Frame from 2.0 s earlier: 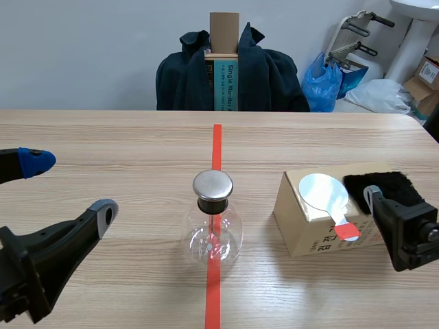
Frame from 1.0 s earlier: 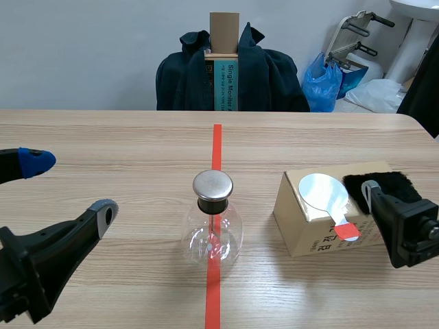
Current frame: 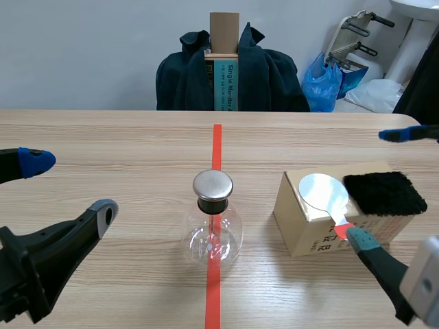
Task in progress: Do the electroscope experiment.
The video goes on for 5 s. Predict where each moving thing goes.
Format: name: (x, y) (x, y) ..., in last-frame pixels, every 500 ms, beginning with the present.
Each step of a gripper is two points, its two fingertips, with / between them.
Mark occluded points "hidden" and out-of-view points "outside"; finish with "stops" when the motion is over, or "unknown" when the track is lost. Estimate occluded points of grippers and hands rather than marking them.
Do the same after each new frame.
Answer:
silver round paddle with red-taped handle: (328, 200) (328, 200) (328, 200) (328, 200) (328, 200) (328, 199) (327, 197) (350, 121) hidden hidden hidden
robot's left gripper: (47, 161)/(103, 199) (47, 161)/(104, 200) (48, 163)/(104, 203) (48, 163)/(105, 205) (48, 163)/(105, 205) (48, 164)/(105, 206) (49, 168)/(105, 211) (64, 209)/(87, 230) (86, 248)/(86, 248) (127, 239)/(127, 239) (161, 243)/(161, 243)
robot's right gripper: (351, 234)/(383, 144) (380, 302)/(393, 231) (355, 256)/(367, 195) (335, 256)/(347, 196) (339, 254)/(350, 195) (343, 229)/(344, 224) (344, 226)/(344, 225) (392, 121)/(393, 119) outside outside outside

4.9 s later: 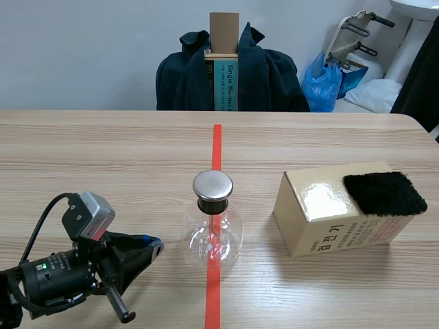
silver round paddle with red-taped handle: hidden hidden (257, 97) (253, 130) (244, 152) (227, 162) (216, 174) (217, 177) (242, 165) (260, 153) (247, 158)
robot's left gripper: (158, 243)/(158, 243) (166, 241)/(166, 241) stops
robot's right gripper: outside outside (282, 119)/(282, 118) (282, 156)/(282, 155) (276, 173)/(276, 172) (257, 184)/(257, 183) (251, 199)/(251, 198) (249, 204)/(249, 203) (271, 191)/(272, 190) (288, 177)/(288, 176) (272, 186)/(273, 185)

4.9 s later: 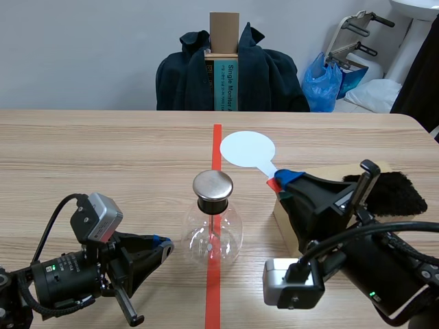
silver round paddle with red-taped handle: (252, 155) (226, 172) (232, 168) (238, 163) (265, 152) (316, 112) (391, 10) (390, 58) (394, 173) (394, 197) (403, 197)
robot's left gripper: (168, 243)/(168, 243) (168, 243)/(168, 243) (168, 243)/(168, 243) (167, 246)/(167, 246) (167, 245)/(167, 245) (167, 245)/(167, 245) (167, 245)/(167, 245) (115, 225)/(139, 266) (44, 177)/(66, 230) (45, 211)/(62, 294) (45, 212)/(62, 294)
robot's right gripper: (277, 183)/(277, 182) (256, 200)/(256, 199) (251, 205)/(251, 204) (256, 199)/(256, 199) (293, 175)/(293, 174) (324, 152)/(324, 151) outside (406, 114)/(407, 113) (415, 217)/(415, 217) (418, 229)/(418, 228) (426, 225)/(426, 224)

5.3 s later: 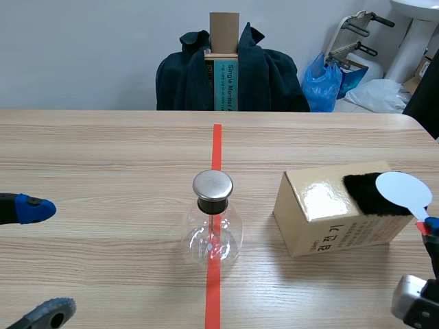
silver round paddle with red-taped handle: (407, 197) (379, 204) (394, 201) (403, 200) (411, 193) (412, 156) (413, 119) (414, 97) hidden hidden hidden
robot's left gripper: (45, 212)/(62, 294) (45, 212)/(63, 294) (45, 212)/(63, 294) (45, 212)/(63, 294) (45, 212)/(63, 294) (45, 212)/(63, 294) (45, 212)/(63, 294) (47, 219)/(60, 282) (105, 250)/(105, 250) (156, 239)/(156, 239) (171, 241)/(171, 241)
robot's right gripper: (428, 228)/(429, 227) (404, 238)/(404, 237) (415, 234)/(416, 233) (430, 233)/(430, 232) (407, 235)/(407, 234) (406, 236)/(406, 235) (409, 215)/(410, 214) outside outside outside outside

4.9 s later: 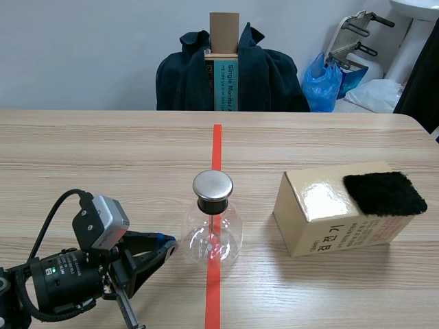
silver round paddle with red-taped handle: hidden (307, 21) (289, 70) (272, 118) (253, 159) (225, 164) (211, 176) (225, 175) (252, 162) (269, 154) (236, 168)
robot's right gripper: outside (320, 56)/(321, 54) (282, 144)/(282, 143) (279, 177)/(279, 176) (273, 181)/(273, 180) (250, 188)/(250, 187) (238, 206)/(238, 205) (241, 209)/(241, 208) (275, 187)/(275, 186) (290, 180)/(290, 179) (258, 196)/(259, 195)

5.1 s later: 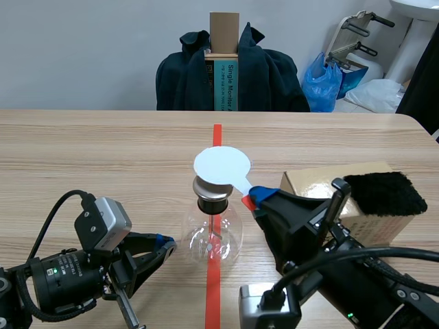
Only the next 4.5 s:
silver round paddle with red-taped handle: (228, 172) (217, 178) (227, 173) (244, 164) (250, 161) (256, 159) (238, 167) (228, 172) stops
robot's right gripper: (253, 199)/(253, 198) (244, 206)/(244, 206) (245, 206)/(245, 205) (282, 183)/(282, 182) (305, 176)/(306, 175) (275, 186)/(275, 185) (254, 198)/(254, 198) stops

